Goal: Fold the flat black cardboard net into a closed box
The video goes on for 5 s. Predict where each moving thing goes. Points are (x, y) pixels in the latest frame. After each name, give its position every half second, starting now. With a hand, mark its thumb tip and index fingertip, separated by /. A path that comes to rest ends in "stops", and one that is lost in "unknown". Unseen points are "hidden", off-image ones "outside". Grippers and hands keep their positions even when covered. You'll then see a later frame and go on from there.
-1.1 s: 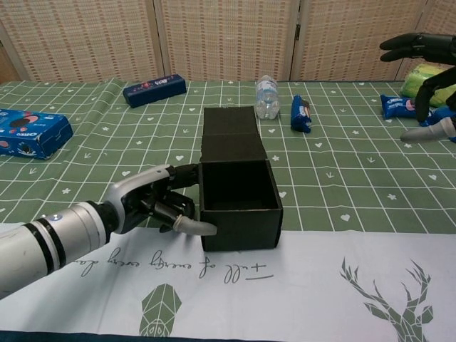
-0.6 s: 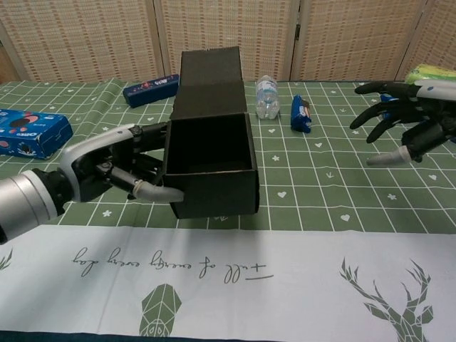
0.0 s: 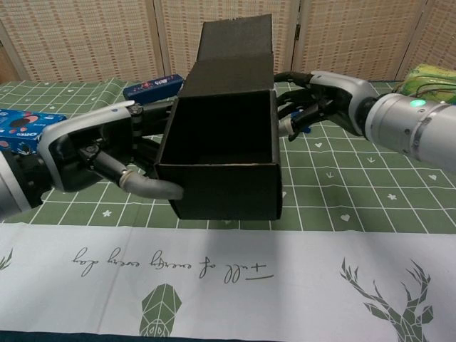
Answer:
black cardboard box: (226, 130) (234, 140) (244, 143) (239, 194) (232, 189) (230, 188) (230, 194) (228, 195) (226, 191) (228, 189) (231, 187)
left robot hand: (181, 193)/(191, 107) (190, 222)/(203, 135) (205, 238)/(214, 158) (209, 224)/(209, 160) (199, 225)/(202, 164) (181, 242)/(196, 173) (157, 230)/(177, 162) (144, 223)/(165, 156) (137, 217)/(158, 150) (119, 201)/(140, 133) (66, 173)/(88, 100)
right robot hand: (265, 133)/(258, 80) (228, 104)/(217, 63) (182, 81)/(185, 67) (186, 123)/(181, 61) (212, 159)/(188, 107) (228, 175)/(196, 123) (254, 193)/(214, 146) (263, 200)/(224, 162) (258, 195)/(232, 170) (289, 169)/(271, 151) (402, 123)/(380, 95)

